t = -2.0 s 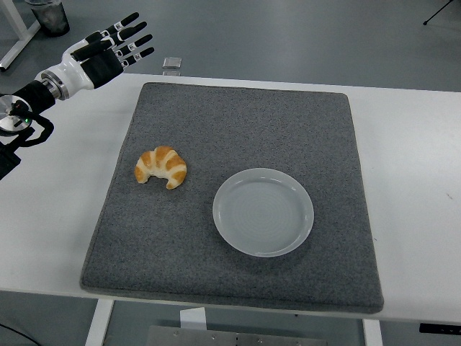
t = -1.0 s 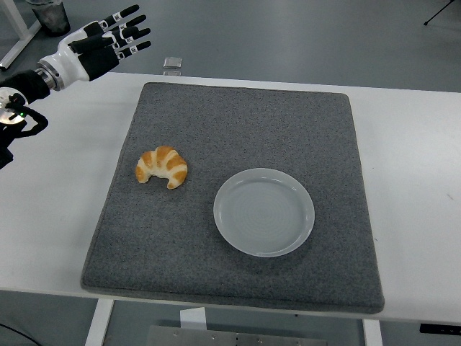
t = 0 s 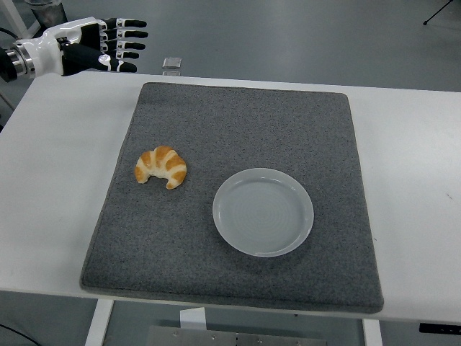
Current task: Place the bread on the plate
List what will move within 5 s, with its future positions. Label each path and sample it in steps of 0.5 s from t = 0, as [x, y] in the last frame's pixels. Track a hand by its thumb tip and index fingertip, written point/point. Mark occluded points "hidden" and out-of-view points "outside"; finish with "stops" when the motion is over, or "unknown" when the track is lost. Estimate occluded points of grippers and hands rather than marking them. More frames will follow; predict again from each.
croissant: [161, 167] [161, 167] [161, 167] [161, 167] [161, 167] [161, 166] [161, 163] [152, 134] [142, 80] [168, 70] [223, 98]
black and white robot hand: [136, 69]/[147, 24] [136, 101]/[159, 46] [143, 135]/[175, 79] [154, 166]/[188, 116] [168, 181]/[199, 135] [169, 182]/[198, 145] [168, 178]/[189, 155] [159, 148]/[177, 130] [149, 96]/[169, 76] [174, 87]/[197, 68] [226, 115]/[255, 97]

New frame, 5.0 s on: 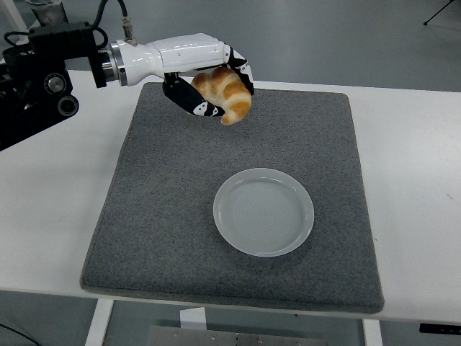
croissant: [221, 94] [258, 170] [266, 199] [262, 207] [258, 208] [256, 204] stops
black and white robot hand: [225, 112]/[254, 94] [259, 184]/[288, 172] [267, 212]/[294, 202] [263, 219]/[289, 210] [258, 221]/[286, 209] [251, 216]/[296, 187] [246, 204]/[289, 153] [241, 148]/[263, 79] [179, 89]/[186, 33] [125, 65]/[122, 30] [122, 53]/[122, 33]

